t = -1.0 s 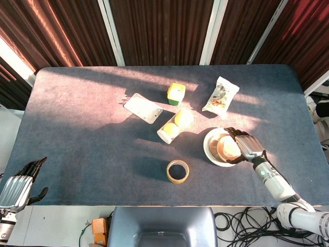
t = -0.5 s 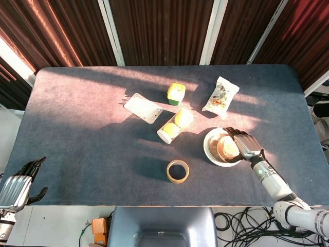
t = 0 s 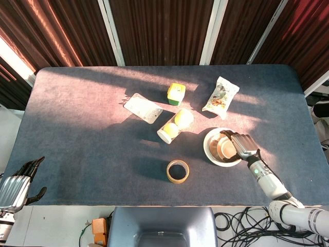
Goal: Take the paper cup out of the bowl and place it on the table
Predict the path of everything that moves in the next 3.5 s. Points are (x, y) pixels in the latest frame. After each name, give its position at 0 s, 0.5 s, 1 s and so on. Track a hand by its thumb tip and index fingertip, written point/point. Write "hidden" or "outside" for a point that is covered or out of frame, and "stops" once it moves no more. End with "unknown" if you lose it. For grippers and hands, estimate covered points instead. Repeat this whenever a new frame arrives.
white paper cup: (228, 149) (229, 149) (231, 150) (221, 155) (215, 170) (212, 178) (212, 180) (212, 183)
right robot hand: (223, 159)/(220, 132) (224, 157)/(222, 137) (224, 155)/(225, 140) (213, 160)/(212, 143) (208, 176)/(205, 160) (207, 183)/(199, 161) (213, 181)/(203, 146) (220, 177)/(212, 139)

